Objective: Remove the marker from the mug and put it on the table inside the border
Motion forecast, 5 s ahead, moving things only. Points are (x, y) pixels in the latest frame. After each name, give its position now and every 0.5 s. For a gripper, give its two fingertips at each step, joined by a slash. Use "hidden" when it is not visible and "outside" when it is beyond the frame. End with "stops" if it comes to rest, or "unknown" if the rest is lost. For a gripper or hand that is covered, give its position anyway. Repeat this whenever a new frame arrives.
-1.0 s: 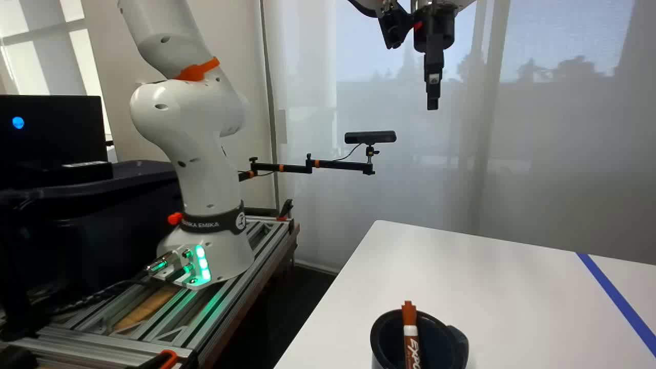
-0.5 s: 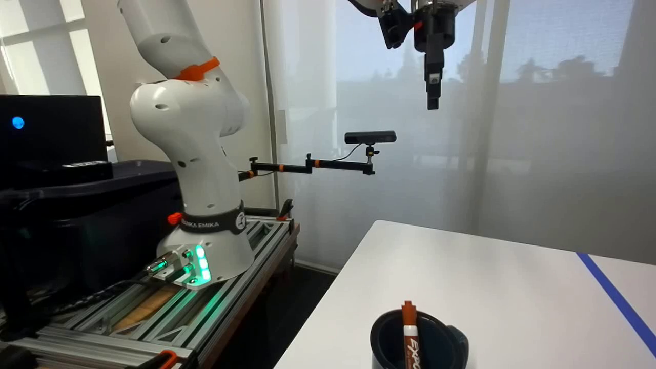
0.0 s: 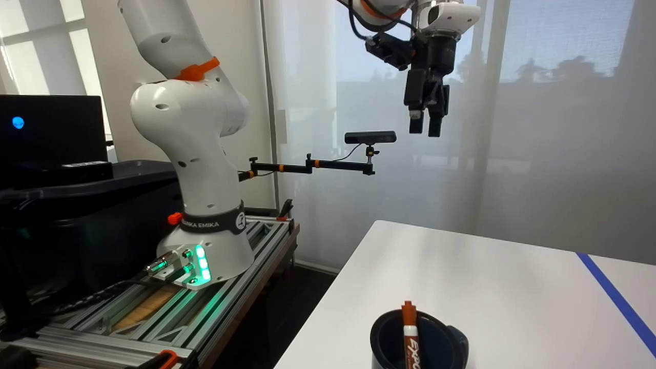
gripper: (418, 133)/(434, 136) (385, 177)/(420, 174) (387, 197)/(439, 189) (391, 209)/(462, 201) (388, 218)/(458, 212) (378, 248)/(445, 248) (373, 267)/(441, 270) (386, 288)/(446, 290) (393, 301)/(441, 304) (400, 308)/(426, 310) (407, 311)/(420, 312)

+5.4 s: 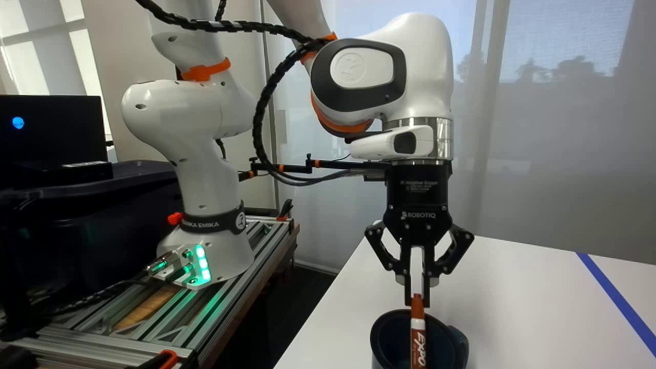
brown Expo marker: (418, 350) (443, 296) (491, 223) (504, 221) (486, 251) (474, 281) (467, 305) (458, 321) (448, 329) (444, 331) (442, 332)
gripper: (410, 304)/(423, 305) (423, 254)/(437, 254) (461, 191)/(474, 188) (469, 197)/(479, 193) (454, 228)/(461, 224) (444, 257)/(451, 253) (439, 279)/(446, 275) (426, 298)/(433, 294) (416, 303)/(439, 295) (421, 279)/(457, 265) (443, 255)/(473, 237)

